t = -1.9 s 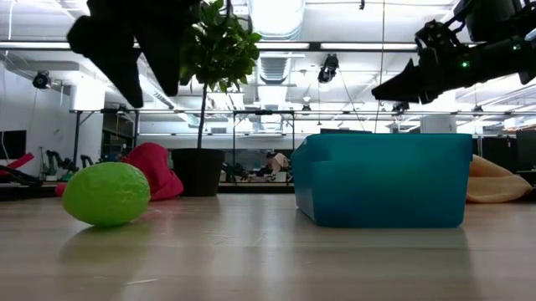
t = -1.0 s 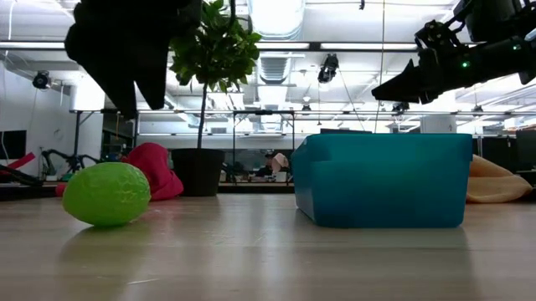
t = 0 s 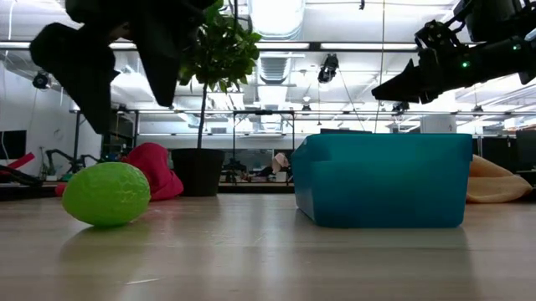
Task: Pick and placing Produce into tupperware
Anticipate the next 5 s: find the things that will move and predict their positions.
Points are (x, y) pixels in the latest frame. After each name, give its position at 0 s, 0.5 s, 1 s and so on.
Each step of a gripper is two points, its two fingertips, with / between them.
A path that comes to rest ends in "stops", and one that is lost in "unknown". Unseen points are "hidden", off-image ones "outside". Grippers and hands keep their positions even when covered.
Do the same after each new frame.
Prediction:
green toy fruit: (106, 194) (106, 194) (106, 194) (106, 194) (102, 194) (101, 190) (143, 173) (207, 159) (275, 146) (334, 137) (338, 134)
robot's left gripper: (110, 129)/(165, 99) (87, 149)/(140, 131) (87, 172)/(157, 143) (71, 209)/(138, 195) (91, 208)/(142, 199) (101, 204)/(130, 198) (126, 191)/(152, 182) (239, 130)/(260, 115) (320, 89)/(339, 69) (332, 139)/(351, 128) (335, 140)/(353, 128)

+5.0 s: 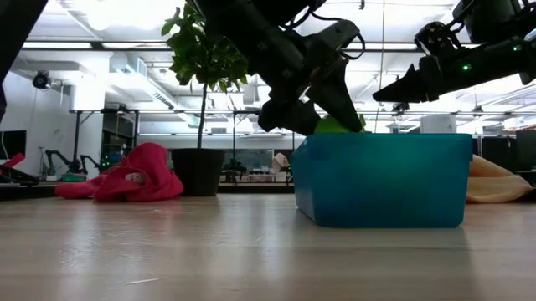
robot's left gripper: (335, 140)/(353, 128) (340, 133)/(366, 111) (336, 51)/(354, 20) outside outside outside outside outside outside outside outside

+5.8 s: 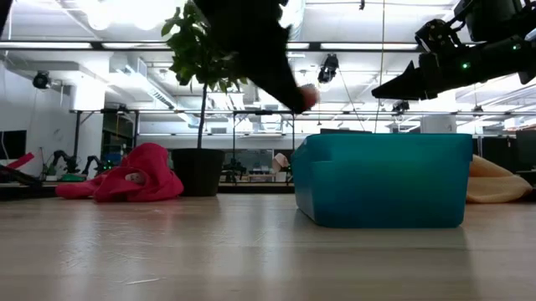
robot's left gripper: (289, 103)/(291, 104) (319, 131)/(321, 133) (323, 137)/(328, 138) (396, 10)/(402, 1) outside outside outside outside (143, 40)/(133, 30) (135, 58)/(125, 49) (135, 83)/(127, 77)

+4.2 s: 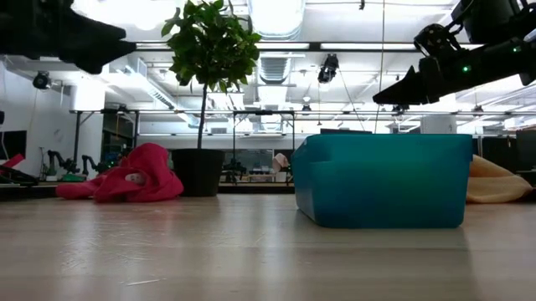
robot's left gripper: (139, 47)/(130, 38) (136, 76)/(127, 67) (126, 78)/(124, 77) (124, 78)/(124, 78) (125, 80)/(125, 80) (125, 80)/(125, 80) (125, 81)/(125, 81) (122, 78)/(122, 78) (120, 73)/(120, 73) (121, 69)/(121, 69) (121, 74)/(121, 74)
robot's right gripper: (378, 97)/(380, 98) (378, 98)/(380, 99) (378, 99)/(380, 100) (378, 73)/(376, 76) (392, 60)/(392, 60) (415, 67)/(415, 67) (428, 76)/(428, 76) stops

